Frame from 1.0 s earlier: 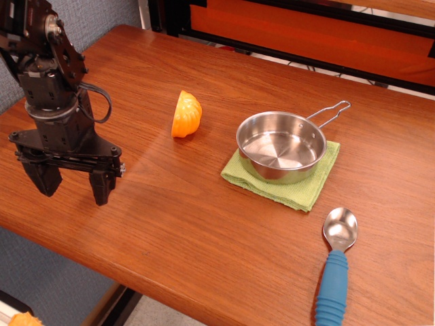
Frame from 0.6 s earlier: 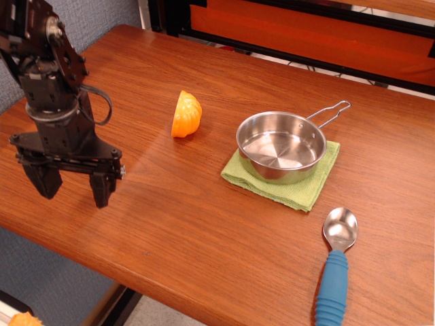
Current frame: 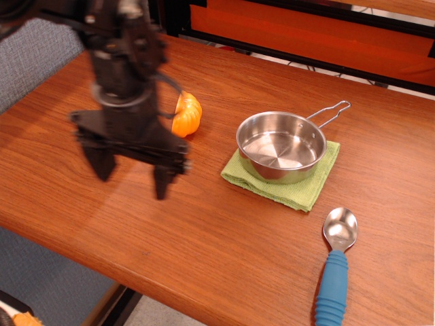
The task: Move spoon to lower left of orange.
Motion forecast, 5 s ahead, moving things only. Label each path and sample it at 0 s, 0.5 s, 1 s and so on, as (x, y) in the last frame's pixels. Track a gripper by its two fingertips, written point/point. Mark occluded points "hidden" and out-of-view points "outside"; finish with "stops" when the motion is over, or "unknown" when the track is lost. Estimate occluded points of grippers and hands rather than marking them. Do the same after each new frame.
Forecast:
spoon with blue handle: (335, 274) (335, 274) (335, 274) (335, 274) (335, 274) (331, 272) (328, 271) (278, 211) (178, 168) (110, 147) (63, 140)
black robot gripper: (104, 181)/(161, 199) (216, 206)/(277, 233) (319, 261)/(383, 294) (309, 273)/(371, 305) (304, 282)/(366, 308) (305, 285)/(354, 306) (306, 289)/(342, 303) (257, 227)/(294, 240) (158, 182)/(192, 194) (92, 161)/(123, 167) (48, 153)/(76, 158)

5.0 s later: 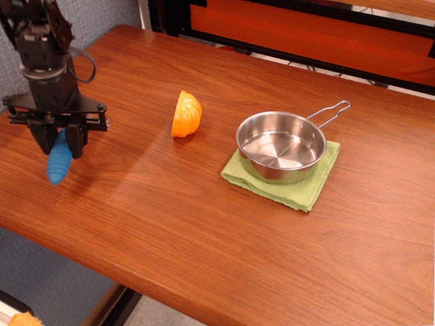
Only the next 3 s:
black robot gripper: (48, 153)/(76, 158) (41, 158)/(72, 160) (24, 160)/(70, 160) (21, 140)/(71, 145) (68, 126)/(119, 139) (163, 136)/(220, 156) (260, 153)/(328, 179)

